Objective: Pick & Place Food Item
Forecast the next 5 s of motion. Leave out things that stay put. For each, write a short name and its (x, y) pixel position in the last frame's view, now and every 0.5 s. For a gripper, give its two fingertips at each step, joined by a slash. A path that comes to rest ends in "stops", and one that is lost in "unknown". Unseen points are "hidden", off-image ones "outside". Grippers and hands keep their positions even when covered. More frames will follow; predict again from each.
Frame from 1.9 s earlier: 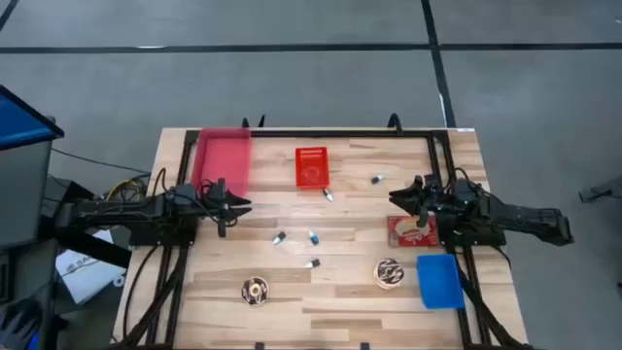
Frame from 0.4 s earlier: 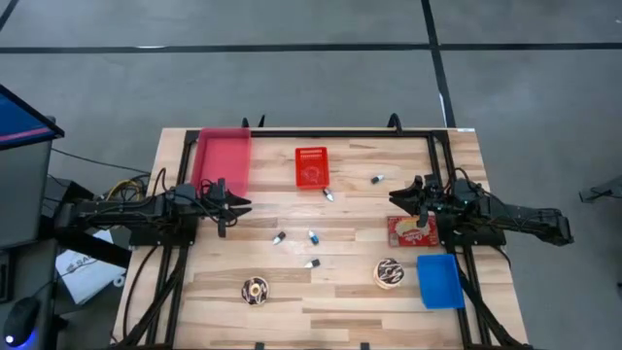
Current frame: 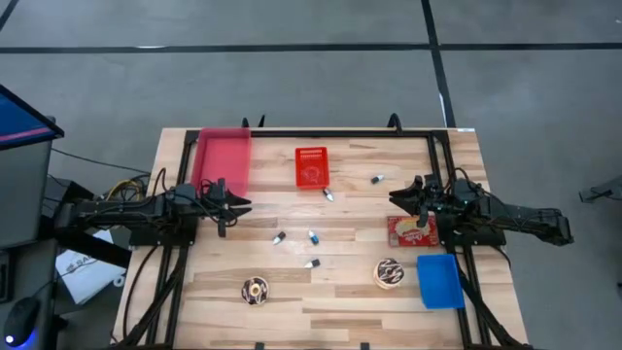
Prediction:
robot's left gripper: (252, 204)/(252, 210) (250, 191)/(250, 194) (249, 185)/(248, 186) (244, 172)/(242, 172) (255, 170)/(255, 171) (258, 158)/(259, 162) (289, 193)/(290, 196) (284, 182)/(284, 185) (282, 183)/(282, 186) (282, 183)/(282, 187) (281, 178)/(282, 182)
robot's right gripper: (389, 199)/(389, 194) (389, 199)/(389, 194) (389, 194)/(389, 190) (395, 180)/(394, 179) (401, 168)/(399, 169) (396, 175)/(396, 174) (417, 201)/(421, 198) (398, 221)/(402, 214) (374, 209)/(378, 199) (377, 222)/(387, 217) (379, 228)/(390, 227)

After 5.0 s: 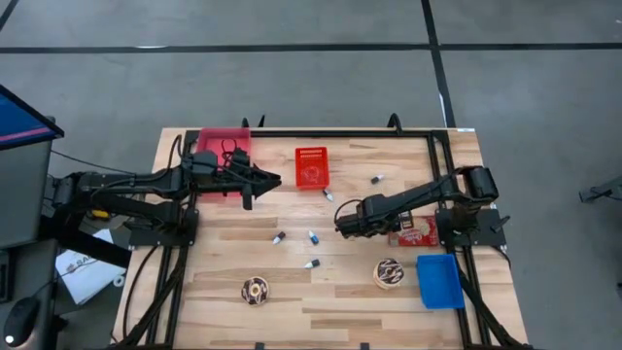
red snack box: (412, 231) (412, 231) (413, 231) (393, 221) (382, 195) (356, 168) (330, 154) (324, 151) (318, 150) (311, 150) (306, 151)
robot's left gripper: (281, 178)/(282, 182) (281, 173)/(281, 178) (281, 173)/(281, 177) (280, 171)/(281, 175) (280, 172)/(281, 175) (283, 163)/(282, 165) (300, 156)/(291, 156) (313, 149)/(306, 151) (312, 149)/(305, 153) (308, 152)/(299, 157) (302, 155)/(301, 155)
robot's right gripper: (379, 228)/(390, 227) (389, 231)/(399, 230) (398, 227)/(405, 226) (387, 220)/(387, 220) (377, 187)/(377, 187) (360, 153)/(360, 153) (343, 150)/(343, 150) (331, 147)/(331, 147) (330, 144)/(330, 144) stops

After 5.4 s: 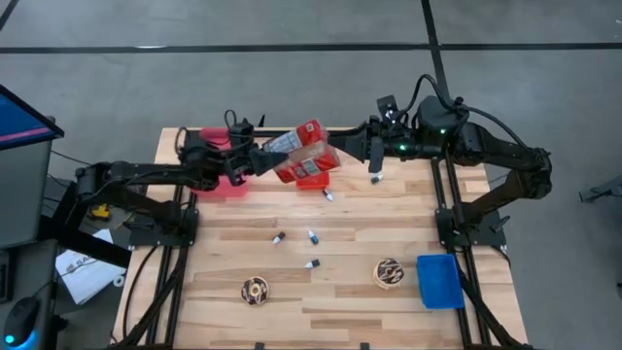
red snack box: (301, 152) (263, 156) (235, 153) hidden hidden hidden (219, 161) stops
robot's left gripper: (288, 156)/(288, 156) (251, 158)/(251, 158) (232, 157)/(233, 157) (199, 148)/(200, 149) (224, 137)/(224, 138) (222, 151)/(223, 151) (215, 147)/(220, 157) (201, 138)/(211, 151) (227, 164)/(238, 174) (237, 230)/(239, 244) (243, 283)/(238, 301)
robot's right gripper: (329, 138)/(330, 135) (340, 144)/(346, 138) (344, 144)/(352, 140) (348, 145)/(356, 140) (351, 147)/(359, 141) (353, 150)/(362, 143) (353, 147)/(361, 141) (352, 143)/(361, 138) (353, 142)/(362, 136) (364, 147)/(373, 141) (372, 153)/(379, 147)

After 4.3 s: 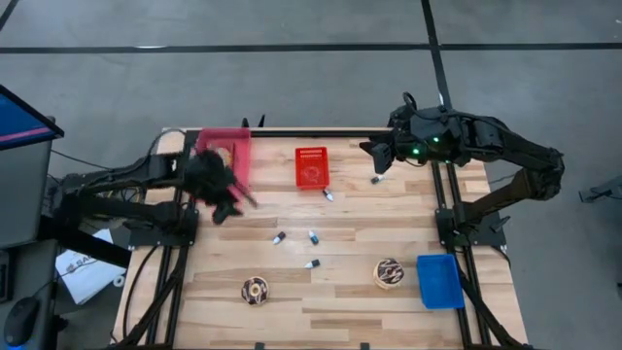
robot's left gripper: (239, 206)/(243, 217) (241, 267)/(238, 284) (254, 275)/(249, 296) (260, 276)/(255, 297) (256, 270)/(251, 291) (260, 270)/(255, 291) (262, 268)/(259, 288) (259, 271)/(255, 290) (260, 272)/(258, 288) (259, 274)/(257, 287) (258, 278)/(257, 284)
robot's right gripper: (360, 144)/(369, 139) (369, 150)/(377, 144) (372, 158)/(380, 151) (374, 161)/(382, 154) (374, 164)/(382, 156) (374, 164)/(382, 157) stops

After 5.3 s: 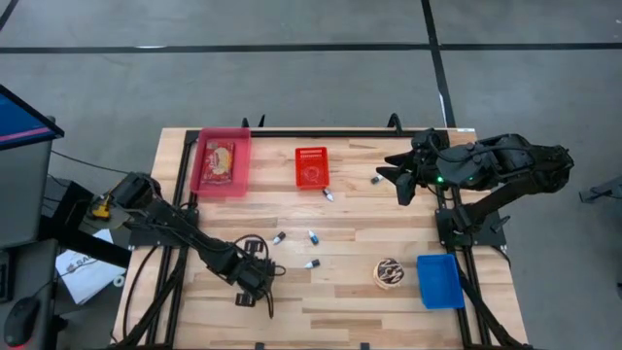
chocolate drizzled donut: hidden hidden (298, 156) (307, 156) (311, 158) (311, 157) stops
robot's left gripper: (262, 274)/(262, 278) (278, 228)/(278, 230) (298, 152)/(298, 154) (310, 150)/(310, 154) (315, 152)/(314, 158) (311, 147)/(310, 154) (311, 143)/(311, 150) (308, 143)/(308, 150) (308, 145)/(308, 152) (307, 142)/(307, 150) (304, 138)/(305, 149)
robot's right gripper: (377, 169)/(384, 160) (380, 165)/(387, 156) (397, 148)/(406, 141) (401, 139)/(410, 134) stops

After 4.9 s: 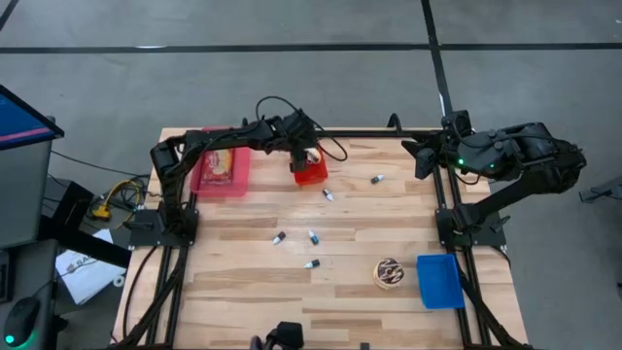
robot's left gripper: (305, 140)/(307, 150) (301, 137)/(303, 148) (307, 147)/(307, 159) (301, 156)/(300, 168) (303, 148)/(303, 160) (310, 143)/(310, 154) (309, 143)/(309, 153) (311, 142)/(311, 151) (313, 141)/(313, 148) (314, 142)/(315, 150) (310, 148)/(310, 155)
robot's right gripper: (402, 142)/(411, 136) (402, 142)/(411, 136) (399, 147)/(409, 141) (409, 154)/(419, 149) stops

